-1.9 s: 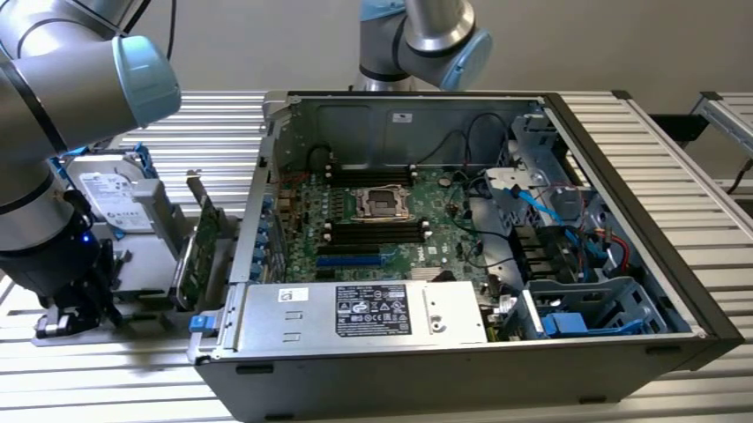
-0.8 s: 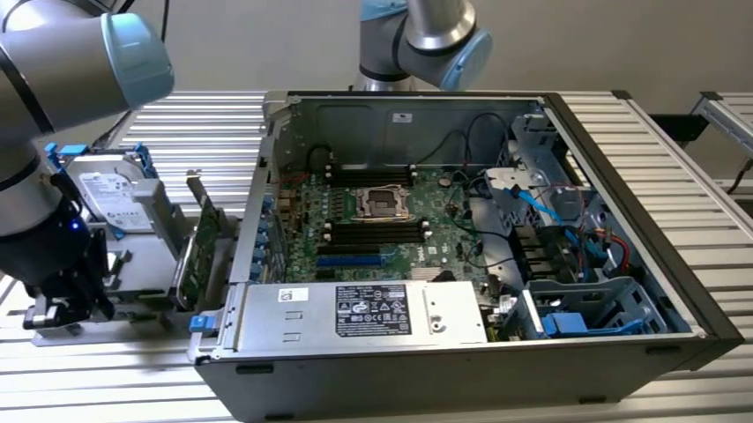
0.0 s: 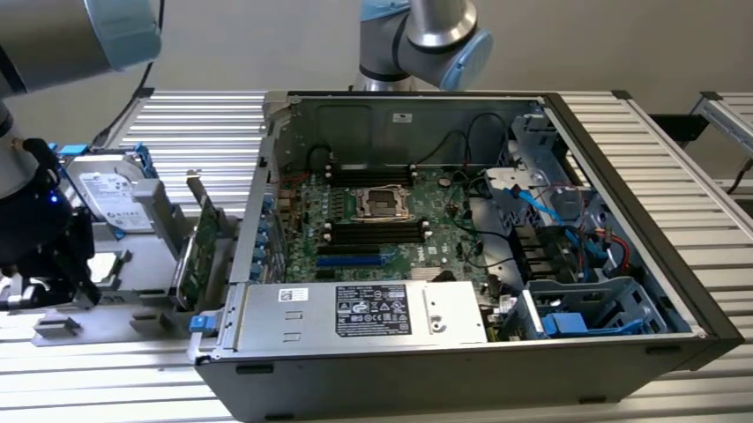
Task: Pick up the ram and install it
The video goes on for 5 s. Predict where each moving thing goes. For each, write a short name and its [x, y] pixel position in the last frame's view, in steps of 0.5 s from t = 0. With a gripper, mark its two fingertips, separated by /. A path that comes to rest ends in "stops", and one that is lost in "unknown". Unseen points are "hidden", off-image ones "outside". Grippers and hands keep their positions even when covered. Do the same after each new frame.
green RAM stick: [88, 298] [87, 286] [87, 273] [87, 261] [95, 249] [102, 238] [109, 226] [116, 215] [131, 208] [145, 201] [159, 193]
gripper: [88, 302]/[87, 305] [85, 290]/[84, 293] [90, 277]/[88, 279] [95, 263]/[94, 266] [103, 251]/[101, 254] [110, 239]/[109, 241] [120, 227]/[118, 230] [130, 216]/[129, 219] [143, 208]/[142, 211] [157, 201]/[156, 203] [172, 194]/[171, 197]

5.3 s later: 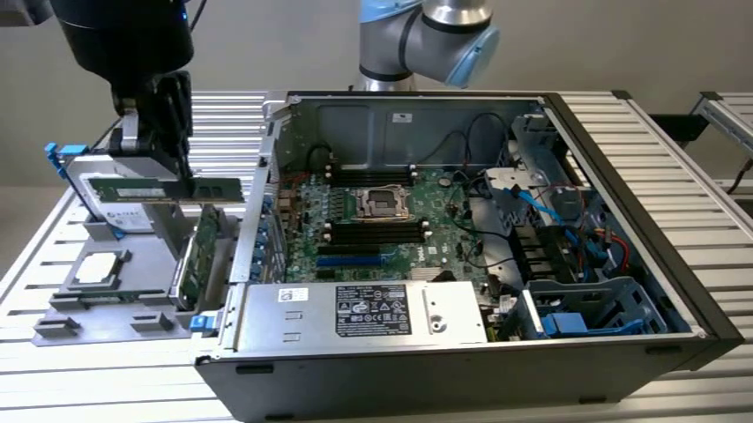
green RAM stick: [167, 189] [182, 184] [196, 180] [212, 174] [227, 168] [242, 163] [258, 158] [274, 154] [289, 151] [306, 146] [323, 143]
gripper: [181, 191]/[180, 193] [196, 186]/[195, 188] [210, 181]/[209, 183] [224, 176]/[223, 178] [238, 170]/[237, 173] [253, 164]/[253, 167] [269, 160]/[268, 162] [284, 156]/[284, 158] [300, 152]/[300, 154] [316, 147]/[316, 150] [332, 144]/[332, 146]

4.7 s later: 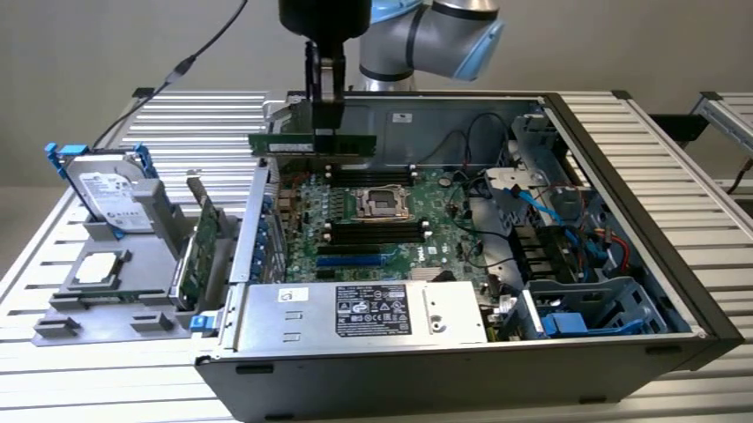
green RAM stick: [313, 145] [329, 142] [346, 139] [359, 140] [369, 142] [371, 147] [376, 148] [380, 148] [382, 147] stops
gripper: [322, 146]/[322, 148] [338, 142]/[339, 144] [354, 139]/[354, 141] [370, 138]/[370, 140] [376, 142]/[376, 144] [379, 148]/[379, 149] [383, 149]/[383, 151] [389, 148]/[390, 149] stops

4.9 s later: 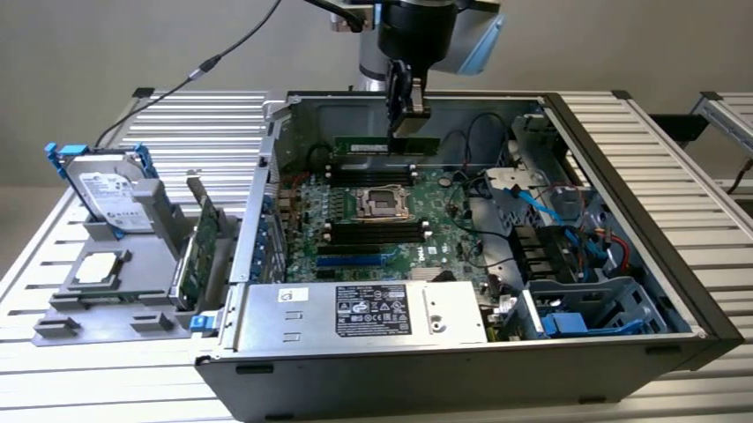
green RAM stick: [387, 146] [387, 146] [386, 147] [385, 152] [384, 160] [384, 169] [385, 176] [385, 183] [384, 189] [384, 194] [383, 199]
gripper: [394, 146]/[394, 148] [394, 146]/[394, 148] [394, 146]/[394, 148] [392, 151]/[393, 152] [392, 161]/[393, 162] [393, 170]/[393, 172] [392, 176]/[393, 178] [392, 183]/[393, 185] [392, 189]/[392, 191] [391, 195]/[392, 197] [391, 200]/[392, 202]

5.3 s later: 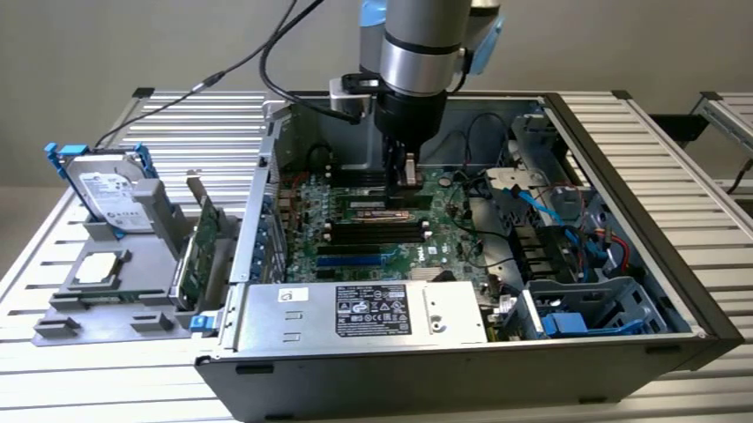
green RAM stick: [382, 202] [382, 207] [381, 212] [380, 215] [380, 218] [379, 221] [379, 224] stops
gripper: [391, 203]/[391, 205] [389, 208]/[390, 210] [388, 212]/[388, 214] [387, 217]/[387, 219] [386, 221]/[387, 223] [387, 222]/[387, 224] stops

